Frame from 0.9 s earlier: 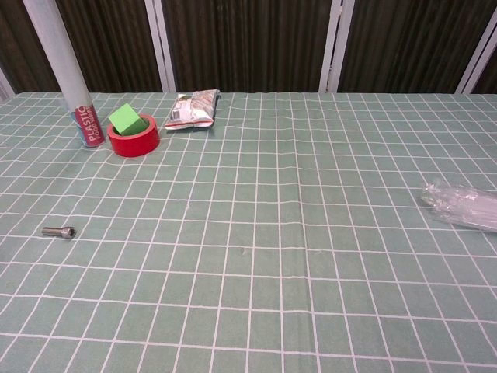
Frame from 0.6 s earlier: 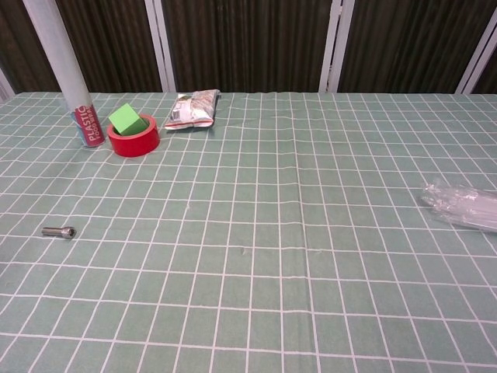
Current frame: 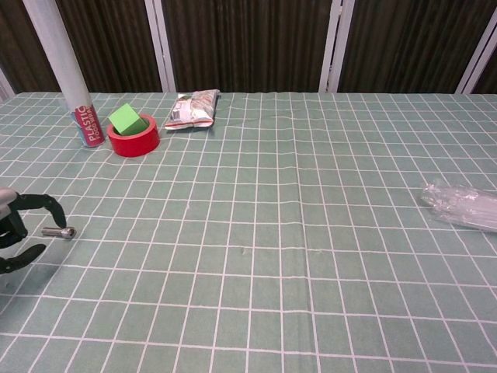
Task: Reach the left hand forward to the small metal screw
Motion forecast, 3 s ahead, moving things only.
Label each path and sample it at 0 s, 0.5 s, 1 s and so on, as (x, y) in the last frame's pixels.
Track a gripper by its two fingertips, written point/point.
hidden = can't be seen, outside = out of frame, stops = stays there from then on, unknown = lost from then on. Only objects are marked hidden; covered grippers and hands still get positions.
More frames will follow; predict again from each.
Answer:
small metal screw: (59, 232) (59, 232) (59, 232) (59, 232) (61, 229) (68, 227) (74, 230)
left gripper: (62, 226)/(44, 246) (59, 221)/(46, 236) (53, 225)/(44, 235) (52, 226)/(46, 235) (52, 221)/(46, 229) (59, 215)/(54, 223) (69, 217)/(61, 226)

